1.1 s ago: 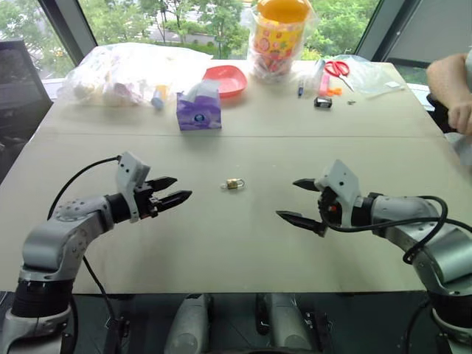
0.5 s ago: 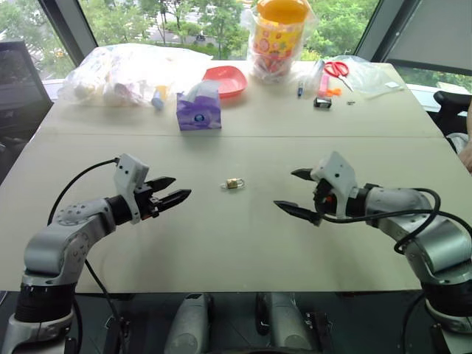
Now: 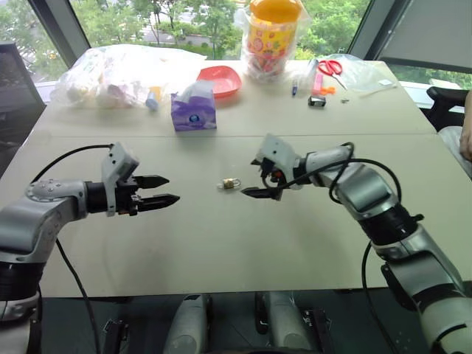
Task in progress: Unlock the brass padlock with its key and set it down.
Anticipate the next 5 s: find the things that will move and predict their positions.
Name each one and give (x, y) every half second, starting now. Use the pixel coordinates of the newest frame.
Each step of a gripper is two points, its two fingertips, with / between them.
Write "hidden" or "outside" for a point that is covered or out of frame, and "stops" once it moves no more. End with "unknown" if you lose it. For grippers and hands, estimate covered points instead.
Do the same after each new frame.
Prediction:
brass padlock: (231, 184) (229, 183) (230, 184) (232, 153) (232, 153) (235, 154) (234, 156) (233, 158) (232, 159) stops
small silver key: (221, 186) (219, 186) (218, 186) (220, 153) (219, 151) (223, 153) hidden hidden hidden hidden hidden
left gripper: (170, 181)/(181, 198) (181, 187)/(192, 204) (180, 184)/(193, 198) (197, 149)/(206, 157) (218, 148)/(222, 152) (221, 151)/(223, 153) (224, 153)/(227, 155) (227, 154)/(229, 158) (229, 155)/(232, 160) stops
right gripper: (250, 163)/(240, 191) (229, 168)/(224, 195) (224, 179)/(221, 189) (223, 147)/(223, 158) (223, 145)/(222, 157) (227, 147)/(226, 159) (226, 149)/(225, 161) (224, 150)/(224, 162) (223, 151)/(222, 164) (237, 138)/(229, 161) (256, 122)/(237, 157)

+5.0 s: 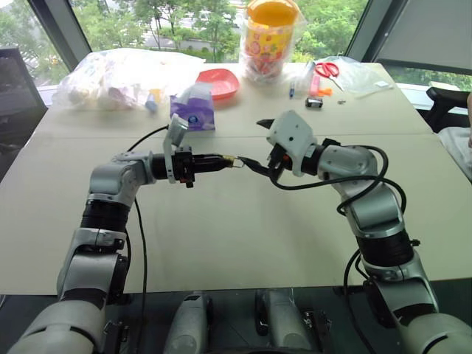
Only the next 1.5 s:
right gripper: (256, 122)/(237, 157) (254, 130)/(236, 162) (257, 154)/(241, 182) (282, 173)/(268, 203)

